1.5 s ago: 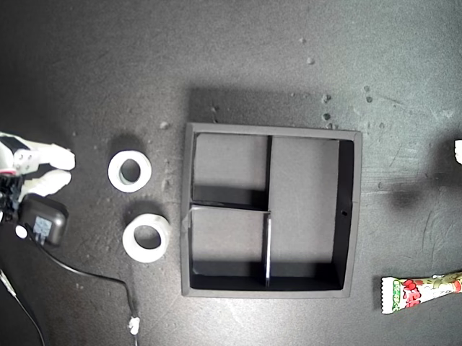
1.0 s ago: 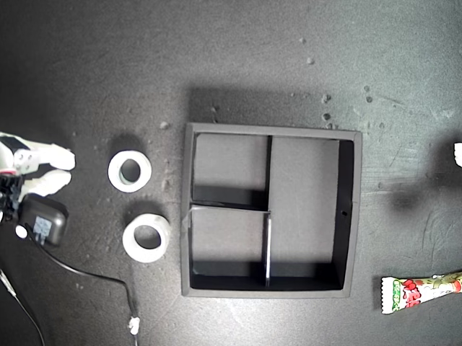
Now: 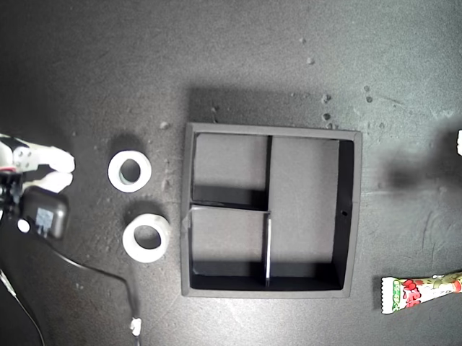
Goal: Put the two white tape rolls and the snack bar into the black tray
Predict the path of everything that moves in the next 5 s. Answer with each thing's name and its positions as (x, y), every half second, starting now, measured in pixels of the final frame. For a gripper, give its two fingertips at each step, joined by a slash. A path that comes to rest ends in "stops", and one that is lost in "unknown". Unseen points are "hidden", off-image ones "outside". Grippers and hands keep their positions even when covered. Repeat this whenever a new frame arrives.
white tape roll: (130, 171) (130, 171) (130, 171) (130, 171) (137, 164) (143, 158) (150, 151) (191, 170) (216, 188) (226, 219) (227, 248)
robot's left gripper: (62, 175)/(62, 175) (101, 182)/(108, 164) (104, 204)/(121, 182) (94, 209)/(112, 190) (100, 193)/(117, 173) (109, 167)/(110, 165) (137, 165)/(138, 163) (175, 190)/(177, 188) (203, 199)/(205, 198) (204, 236)/(206, 235) (209, 265)/(212, 263)
robot's right gripper: (456, 155)/(456, 155) (434, 155)/(434, 155) (430, 141)/(430, 141) (428, 147)/(429, 141) (421, 168)/(422, 158) outside (453, 247)/(449, 200) outside outside/(461, 285) (455, 339)/(440, 294) (452, 331)/(436, 282)

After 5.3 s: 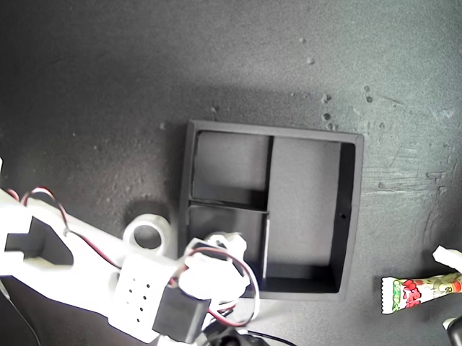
white tape roll: (147, 238) (147, 238) (147, 238) (147, 238) (147, 238) (147, 238) (123, 223) (208, 169) (239, 156) (248, 169) (248, 169)
wrapped snack bar: (450, 285) (451, 285) (456, 254) (461, 222) (436, 220) (412, 218) (342, 208) (327, 201) (325, 207) stops
robot's left gripper: (205, 260)/(219, 249) (143, 207)/(157, 191) (84, 250)/(93, 235) (88, 255)/(98, 240) (101, 268)/(112, 256) (130, 252)/(141, 239) (114, 234)/(115, 232) (184, 189)/(186, 187) (217, 175)/(218, 173) (213, 152)/(227, 135) (75, 170)/(78, 164)
robot's right gripper: (452, 326)/(437, 277) (445, 293)/(443, 282) (455, 267)/(456, 264) outside outside (408, 232)/(406, 230) (335, 232)/(332, 230) (328, 227)/(316, 216) (351, 236)/(311, 172) (377, 225)/(369, 186) outside

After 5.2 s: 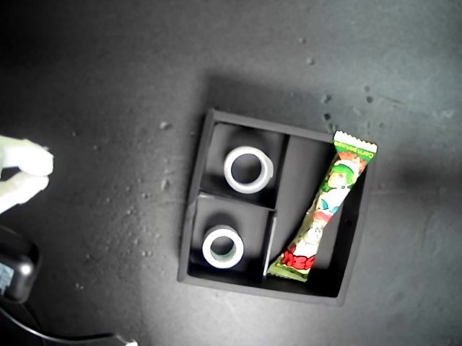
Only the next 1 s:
robot's left gripper: (41, 175)/(41, 174) (63, 183)/(63, 183) (56, 184)/(57, 183)
robot's right gripper: outside outside (453, 172)/(453, 172)

